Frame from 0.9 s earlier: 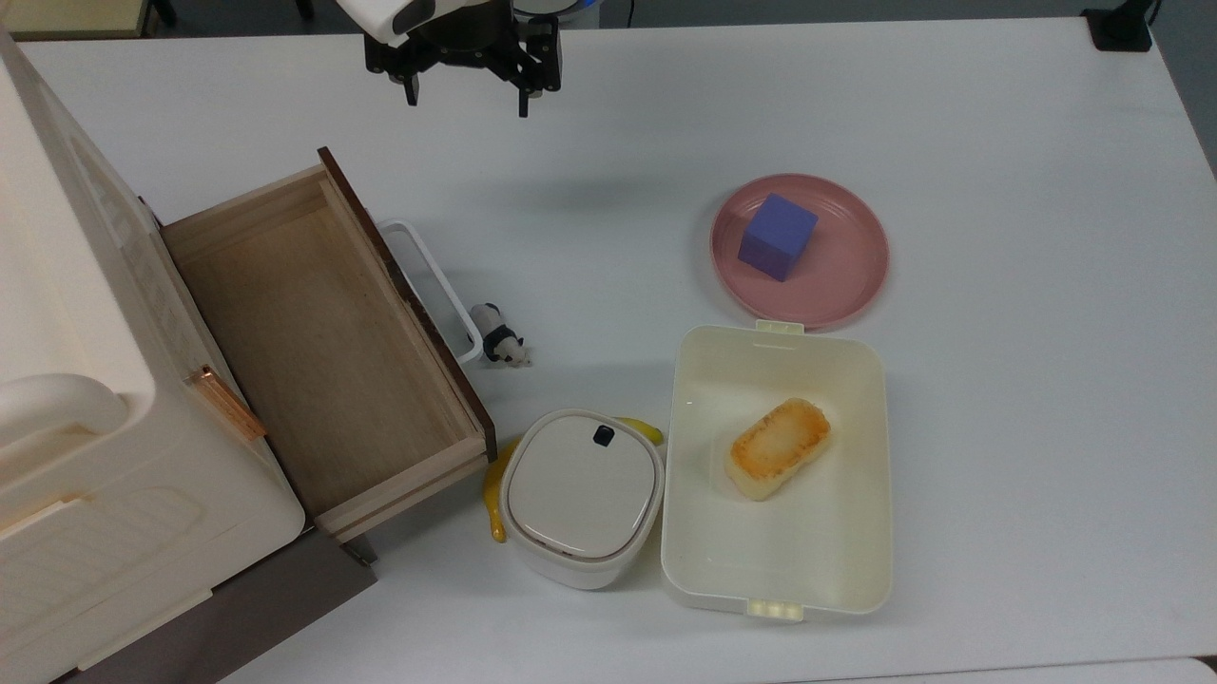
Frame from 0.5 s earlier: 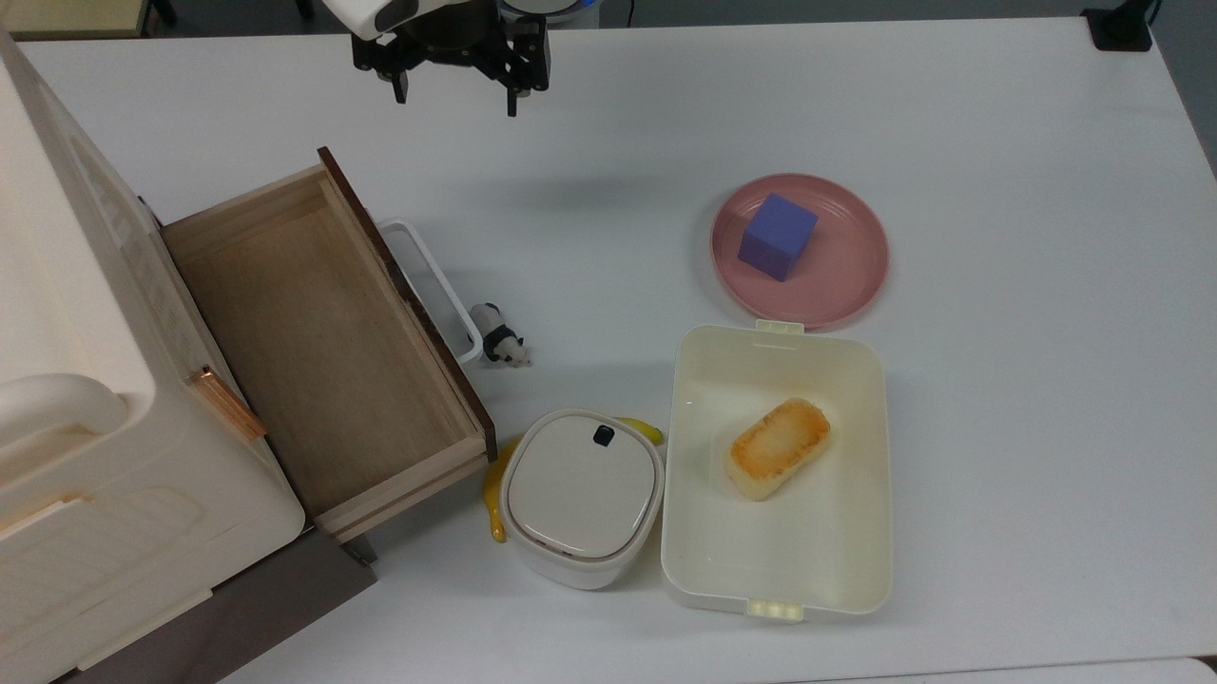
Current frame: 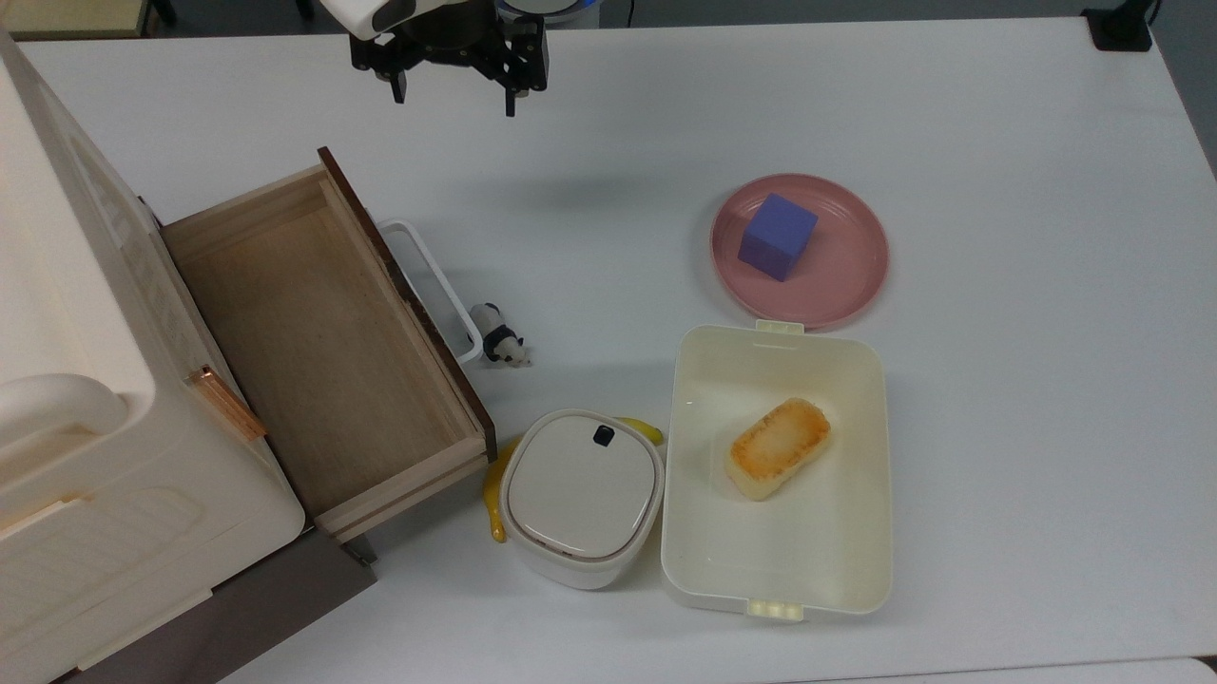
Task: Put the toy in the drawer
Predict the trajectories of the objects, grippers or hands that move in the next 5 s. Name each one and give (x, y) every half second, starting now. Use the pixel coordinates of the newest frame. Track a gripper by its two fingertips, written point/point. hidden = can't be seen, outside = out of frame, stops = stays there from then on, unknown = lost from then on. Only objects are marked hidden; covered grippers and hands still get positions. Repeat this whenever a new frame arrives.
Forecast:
black and white panda toy: (498, 334) (498, 334) (498, 334) (498, 334) (498, 334) (498, 334) (507, 325) (541, 290) (552, 191) (444, 216) (358, 273)
gripper: (405, 97)/(505, 108) (413, 98)/(513, 108) (414, 99)/(514, 109) (452, 163)/(545, 155) (508, 261)/(583, 249) (489, 308)/(556, 296) (477, 341)/(537, 326) (518, 312)/(552, 304) (546, 182)/(586, 174) (409, 229)/(455, 227) (292, 292)/(343, 297)

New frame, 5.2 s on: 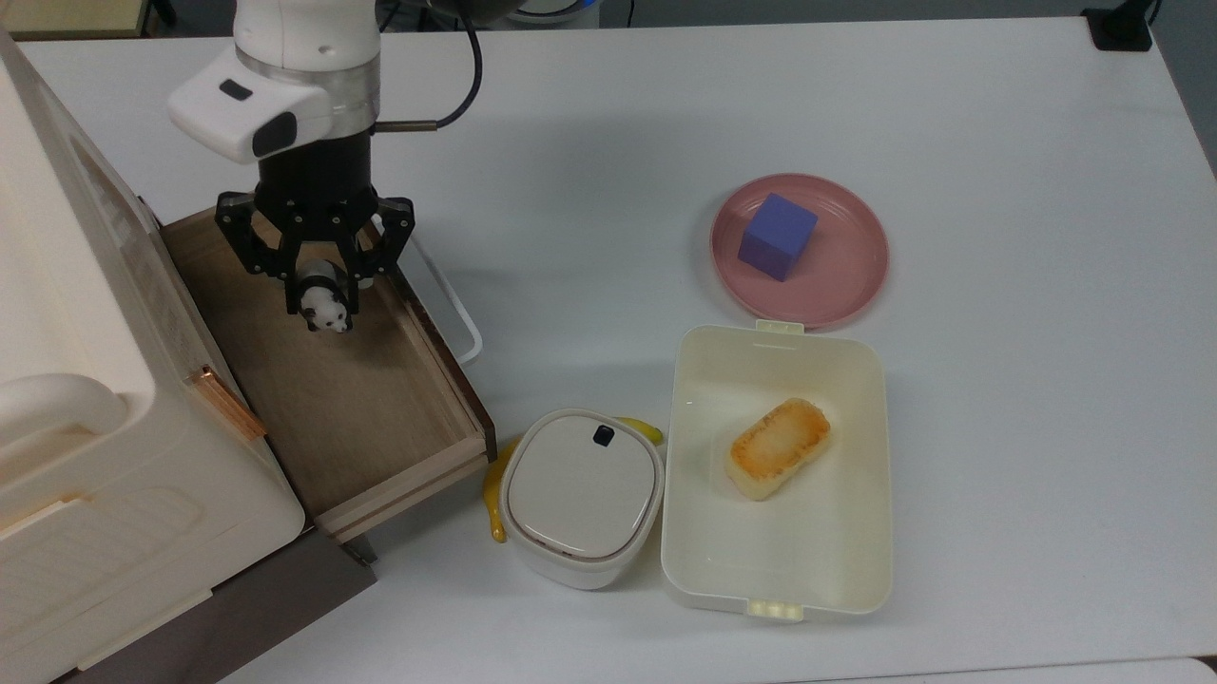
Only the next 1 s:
black and white panda toy: (323, 296) (347, 318) (359, 308)
gripper: (297, 306)/(349, 307) (289, 278)/(398, 288) (391, 127)/(495, 129)

